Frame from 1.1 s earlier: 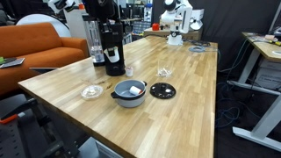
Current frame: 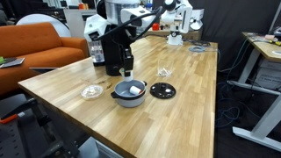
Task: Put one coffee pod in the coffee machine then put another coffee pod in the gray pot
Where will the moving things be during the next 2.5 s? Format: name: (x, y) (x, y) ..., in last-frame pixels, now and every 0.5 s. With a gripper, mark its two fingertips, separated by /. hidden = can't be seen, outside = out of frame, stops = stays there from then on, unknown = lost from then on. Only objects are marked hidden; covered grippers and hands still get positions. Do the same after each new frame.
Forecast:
white coffee pod with green lid: (127, 75) (128, 78) (124, 81) (122, 85) (125, 89) (127, 93)
gripper: (127, 75)/(125, 68) (129, 78)/(126, 71) (125, 83)/(123, 75) (121, 86)/(120, 78) (122, 89)/(121, 76) (119, 75)/(116, 62)

